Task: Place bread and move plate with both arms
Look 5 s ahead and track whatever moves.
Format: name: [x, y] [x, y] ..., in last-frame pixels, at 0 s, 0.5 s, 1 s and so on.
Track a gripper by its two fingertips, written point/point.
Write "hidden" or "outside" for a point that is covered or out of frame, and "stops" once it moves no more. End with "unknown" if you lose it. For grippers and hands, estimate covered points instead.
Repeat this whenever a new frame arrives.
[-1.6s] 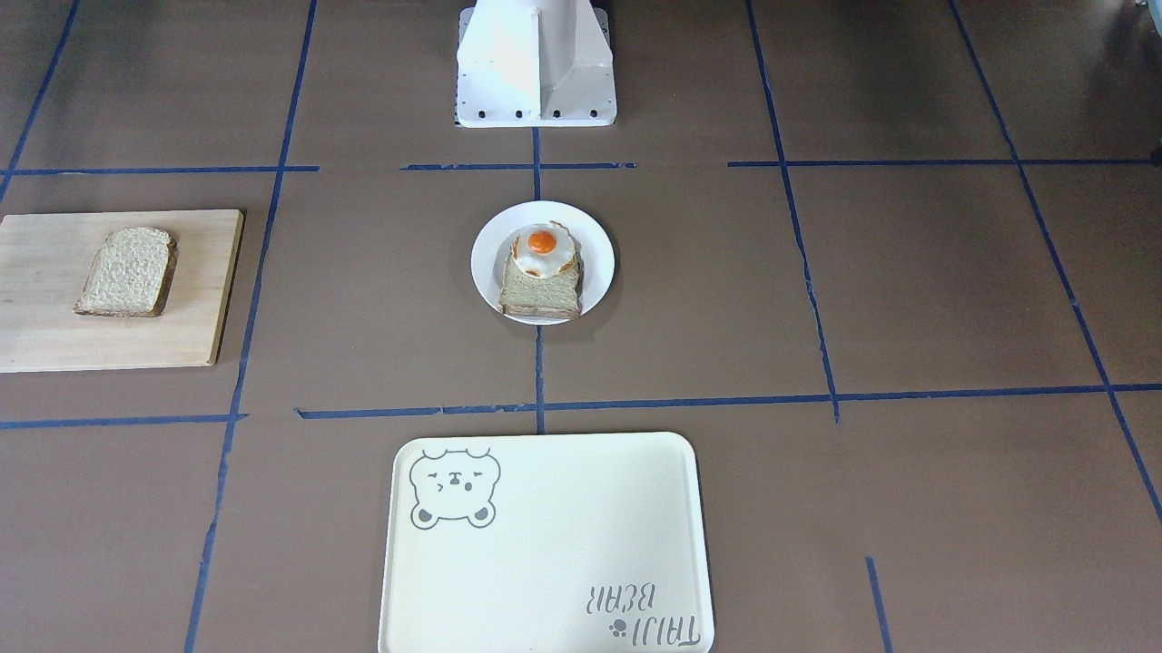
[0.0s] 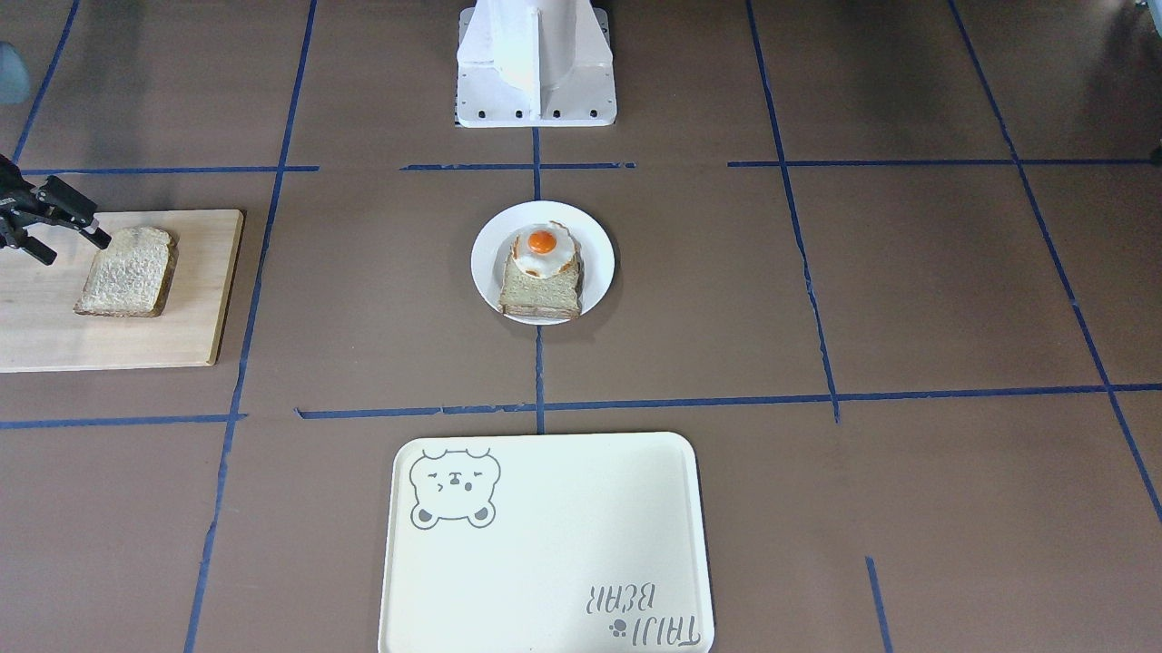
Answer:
plain bread slice: [127, 272] [127, 272] [127, 272] [135, 270] [148, 270] [168, 274] [188, 278] [285, 281] [402, 283] [519, 285] [529, 276]
robot's right gripper: [107, 246]/[58, 260] [128, 254]/[83, 268] [127, 259]/[92, 270] [124, 262]/[98, 270] [113, 267]/[112, 267] [121, 262]/[120, 262] [160, 268]/[159, 268] [256, 291]/[256, 292] [403, 290]/[402, 291] [501, 263]/[500, 264] [532, 239]/[531, 240]

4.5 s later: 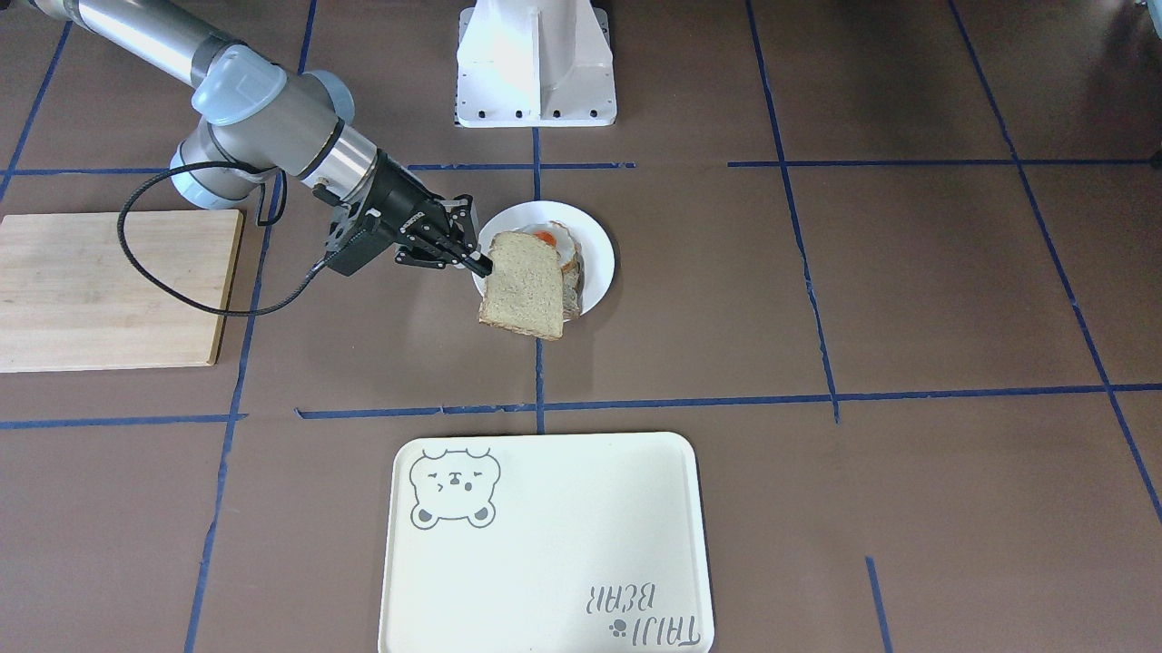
plain bread slice: [523, 285] [529, 276] [536, 267] [542, 258] stops
robot's left gripper: outside/[1157, 164] outside/[1157, 164] outside/[1157, 164] outside/[1156, 165] outside/[1156, 165] outside/[1157, 167] outside/[1160, 172] outside outside outside/[1121, 229] [1063, 260]/[1014, 229]
robot's right gripper: [503, 262]/[502, 263] [532, 239]/[531, 239] [519, 242]/[518, 243] [508, 243]/[506, 244] [507, 246]/[491, 255] [442, 280]/[384, 295] [275, 297]/[205, 316] [48, 267]/outside outside outside outside

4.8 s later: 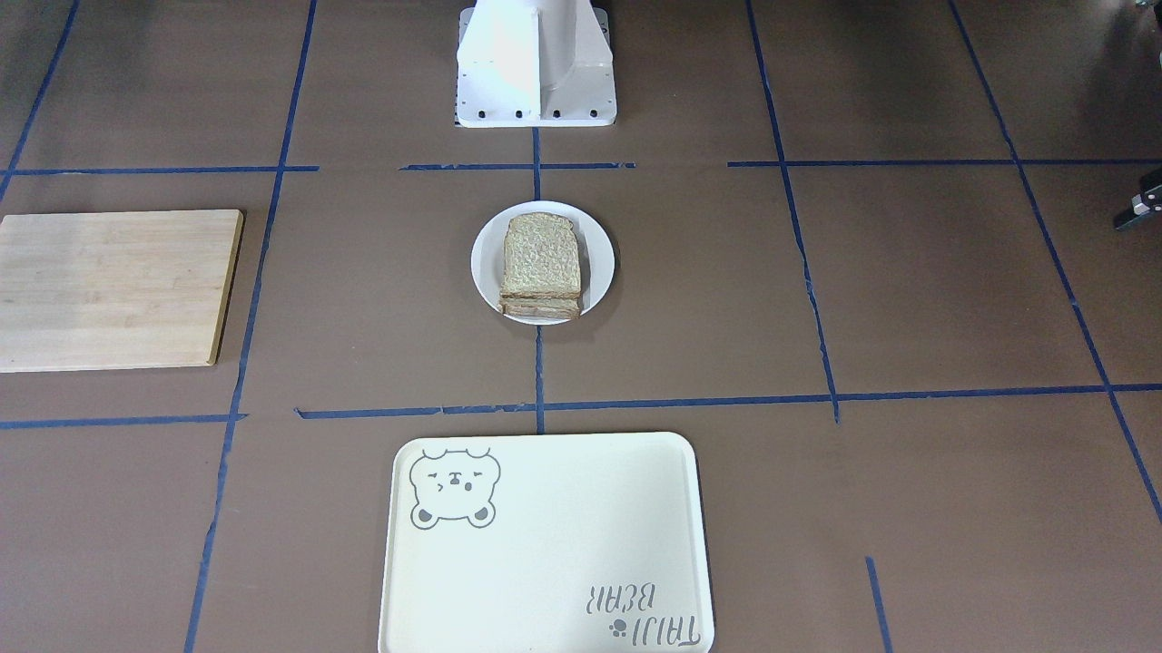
plain bread slice: [541, 259] [541, 259] [541, 259] [541, 259] [541, 259] [540, 259] [538, 259] [534, 257] [528, 253] [534, 319] [541, 397]
round white plate: [543, 263] [543, 263] [543, 263] [543, 263] [543, 263] [541, 263] [540, 263] [537, 260] [533, 255] [533, 317] [535, 391]
egg-topped bread slice: [541, 278] [541, 278] [541, 278] [541, 278] [541, 278] [540, 278] [538, 278] [535, 275] [529, 271] [538, 336] [549, 413]
robot's left gripper: [1117, 256]/[1066, 223] [945, 275]/[896, 248] [775, 274]/[732, 253] [649, 246]/[611, 226] [621, 246]/[590, 233] [606, 250]/[584, 242] [603, 258]/[590, 253] [594, 255]/[592, 255] [586, 239]/[584, 238] [576, 252]/[575, 251] [593, 360]/[592, 360]

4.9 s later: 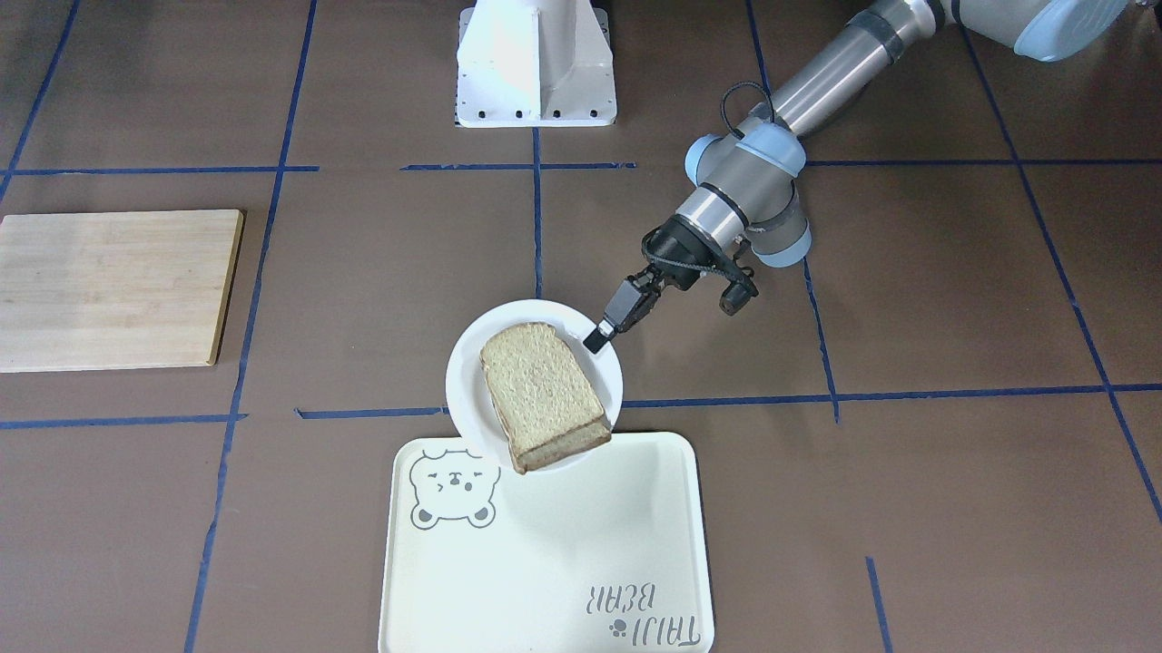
plain bread slice: [541, 390] [543, 443] [545, 497] [546, 540] stops
round white plate: [534, 385] [540, 437] [547, 489] [552, 531] stops
egg-topped bread slice: [548, 406] [554, 460] [560, 514] [565, 559] stops
robot's left gripper: [589, 345]/[588, 344] [614, 454]/[613, 455] [598, 485]/[595, 487] [594, 465]/[569, 475] [646, 415]/[610, 424] [799, 374]/[743, 374] [964, 326]/[888, 315] [1153, 271]/[1071, 254] outside/[1151, 193] outside/[1153, 180] outside/[1153, 179]

